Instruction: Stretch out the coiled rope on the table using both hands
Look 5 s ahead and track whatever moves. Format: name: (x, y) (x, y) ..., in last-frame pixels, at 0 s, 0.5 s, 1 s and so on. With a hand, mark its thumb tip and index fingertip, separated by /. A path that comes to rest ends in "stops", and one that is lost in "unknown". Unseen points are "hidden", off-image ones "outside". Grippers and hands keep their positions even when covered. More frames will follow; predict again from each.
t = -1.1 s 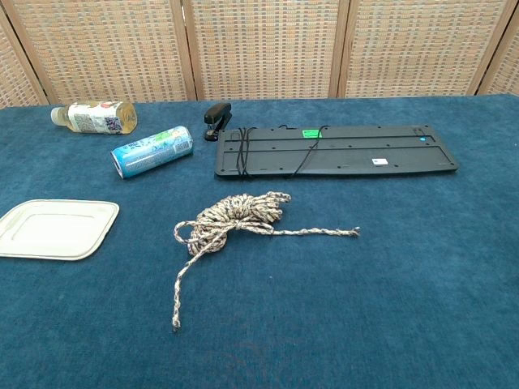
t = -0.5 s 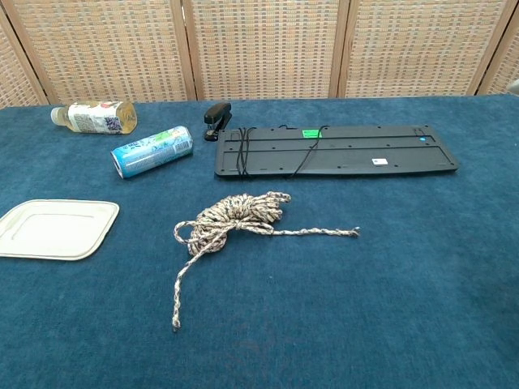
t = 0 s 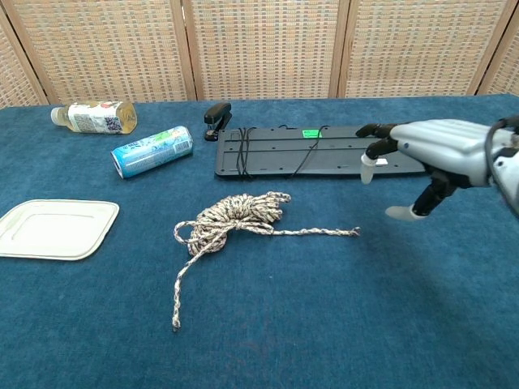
left robot hand: outside outside outside outside outside (101, 262)/(150, 233) (148, 298)/(180, 287) (168, 321)/(191, 314) (174, 323)/(183, 320) (174, 323)/(182, 320) (158, 295)/(165, 290)
right robot hand: (388, 211)/(366, 181) (356, 240)/(340, 218) (345, 240)/(334, 224) (343, 237)/(340, 230) (339, 232)/(337, 225) (336, 229)/(334, 222) (337, 229)/(334, 223) (337, 230)/(334, 224) (340, 229)/(337, 223) (340, 229)/(337, 223) (344, 223)/(342, 217)

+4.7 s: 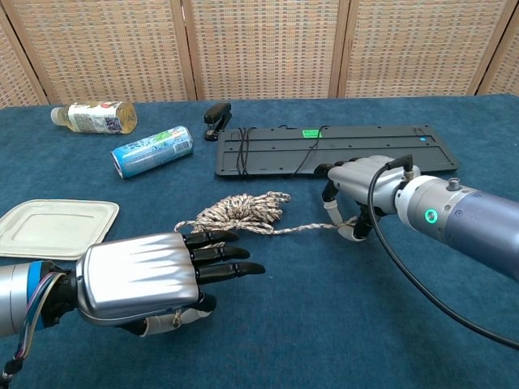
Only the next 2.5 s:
coiled speckled rope: (238, 224) (238, 221) (220, 213) (205, 201) (198, 191) (197, 192)
left robot hand: (174, 322)/(182, 318) (147, 276)/(154, 271) (65, 220)/(68, 216) (0, 178)/(0, 175) (0, 192)/(14, 164) outside
right robot hand: (340, 229)/(337, 223) (347, 219)/(345, 212) (403, 195)/(401, 188) (449, 177)/(447, 171) (455, 191)/(430, 154) (481, 180)/(441, 97)

